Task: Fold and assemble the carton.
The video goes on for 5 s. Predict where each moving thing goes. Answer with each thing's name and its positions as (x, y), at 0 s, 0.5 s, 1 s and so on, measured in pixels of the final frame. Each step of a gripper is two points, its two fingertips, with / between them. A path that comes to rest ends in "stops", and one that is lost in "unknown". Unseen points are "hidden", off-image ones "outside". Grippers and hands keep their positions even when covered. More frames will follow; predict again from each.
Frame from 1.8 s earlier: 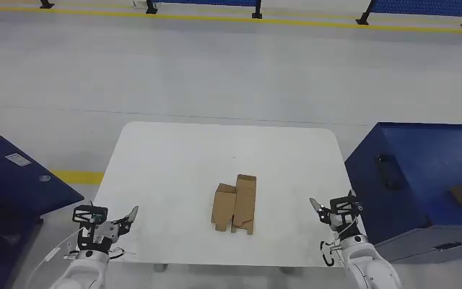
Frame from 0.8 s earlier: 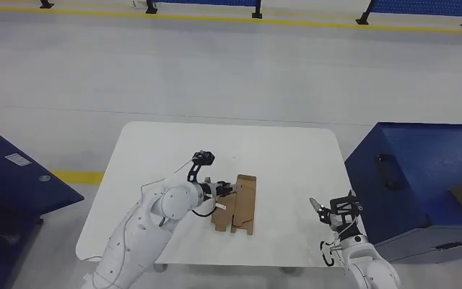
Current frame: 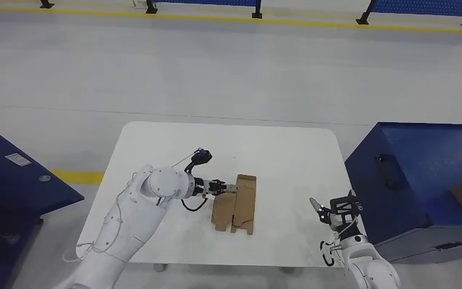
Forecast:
brown cardboard carton: (235, 204) (236, 204) (242, 204) (251, 201) (261, 191) (263, 191) (267, 198) (269, 204) (270, 205) stops
robot's left gripper: (211, 189)/(238, 186) (214, 198)/(238, 194) (222, 201)/(236, 198) (241, 193)/(241, 193) (245, 183)/(245, 183) (248, 181)/(248, 181) (250, 190)/(250, 189) (252, 196)/(252, 196) (244, 183)/(244, 183) (252, 194)/(252, 194) (254, 197)/(254, 196)
robot's right gripper: (308, 199)/(350, 191) (308, 199)/(350, 191) (308, 199)/(350, 191) (308, 199)/(350, 191) (308, 199)/(350, 191) (314, 188)/(350, 189) (302, 203)/(305, 213) (292, 208)/(287, 217) (293, 204)/(286, 216) (300, 199)/(286, 214) (283, 204)/(281, 206)

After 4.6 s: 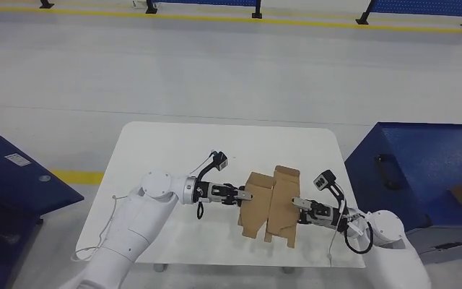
brown cardboard carton: (271, 206) (269, 209) (267, 211) (268, 208) (283, 195) (284, 196) (311, 179) (303, 181) (327, 148) (317, 130) (314, 136)
robot's left gripper: (253, 195)/(253, 195) (252, 196)/(252, 196) (215, 180)/(213, 166) (207, 185)/(205, 167) (207, 185)/(205, 167) (207, 185)/(205, 167) (207, 185)/(205, 167) (198, 165)/(194, 145) stops
robot's right gripper: (296, 198)/(283, 212) (282, 206)/(281, 206) (280, 208)/(280, 209) (280, 208)/(280, 208) (305, 193)/(305, 192) (300, 204)/(299, 204) (320, 188)/(319, 188) (327, 176)/(326, 177) (334, 174)/(334, 175) (314, 147)/(314, 148) (327, 137)/(326, 138)

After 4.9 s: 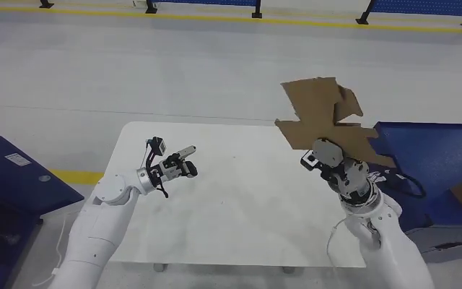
brown cardboard carton: (326, 121) (266, 194) (254, 191) (263, 181) (359, 138) (355, 128) (307, 142) (329, 123) (408, 101) (303, 170) (277, 183)
robot's right gripper: (327, 134)/(326, 134) (291, 192)/(290, 192) (263, 196)/(262, 196) (266, 193)/(266, 192) (336, 148)/(337, 147) (382, 113)/(383, 112) (300, 153)/(300, 152) (322, 133)/(322, 133) (408, 118)/(409, 117) (313, 181)/(313, 181) (284, 194)/(284, 194)

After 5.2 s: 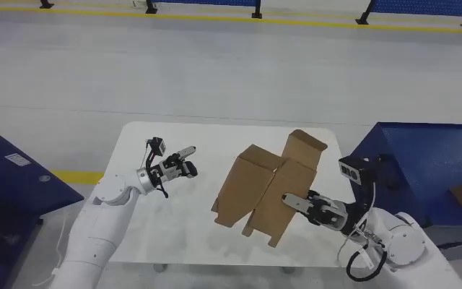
brown cardboard carton: (267, 188) (287, 172) (307, 157) (326, 141) (306, 161) (285, 181) (271, 192) (258, 203) (253, 204) (250, 210) (253, 220)
robot's left gripper: (198, 166)/(194, 145) (198, 166)/(194, 145) (198, 166)/(194, 145) (198, 166)/(194, 145) (198, 166)/(194, 145) (198, 166)/(194, 145) (202, 171)/(201, 152) (224, 193)/(231, 177) (238, 200)/(241, 197) (239, 206)/(239, 206) (240, 216)/(240, 216)
robot's right gripper: (283, 195)/(282, 195) (340, 154)/(339, 154) (298, 166)/(297, 167) (328, 150)/(327, 151) (308, 177)/(307, 178) (300, 180)/(299, 180) (296, 178)/(295, 178) (268, 203)/(268, 203) (264, 203)/(264, 203) (271, 193)/(269, 200) (290, 173)/(274, 197)

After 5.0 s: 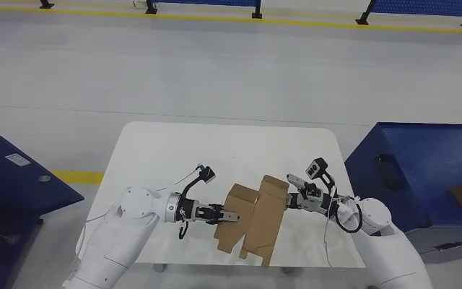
brown cardboard carton: (253, 220) (251, 217) (258, 203) (262, 190) (261, 185) (259, 191) (261, 195) stops
robot's left gripper: (240, 216)/(240, 216) (239, 213)/(239, 213) (228, 204)/(228, 203) (214, 185)/(220, 199) (214, 176)/(240, 206) (227, 183)/(249, 217) (241, 202)/(256, 241) (253, 208)/(268, 245) stops
robot's right gripper: (290, 173)/(274, 197) (271, 187)/(270, 189) (279, 178)/(279, 178) (284, 169)/(284, 169) (281, 168)/(281, 168) (275, 173)/(275, 173) (272, 172)/(272, 172) (258, 184)/(258, 184) (261, 182)/(261, 182) stops

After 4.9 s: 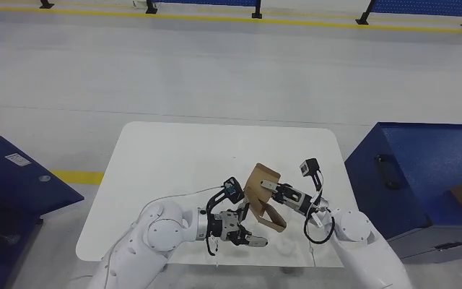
brown cardboard carton: (263, 197) (261, 195) (265, 189) (271, 180) (267, 178) (265, 182) (265, 186) (264, 189) stops
robot's left gripper: (251, 209)/(267, 244) (247, 199)/(266, 236) (229, 176)/(255, 215) (214, 166)/(248, 206) (210, 173)/(250, 206) (219, 165)/(259, 199) (236, 167)/(259, 187) (251, 178)/(251, 178) (254, 185)/(254, 185) (254, 185)/(254, 185) (242, 176)/(242, 176)
robot's right gripper: (261, 180)/(261, 180) (265, 177)/(265, 177) (281, 164)/(280, 164) (282, 162)/(282, 162) (273, 166)/(273, 166) (271, 170)/(271, 171) (271, 171)/(271, 172) (278, 168)/(272, 177) (311, 148)/(287, 181) (311, 148)/(287, 181) (356, 146)/(310, 171)

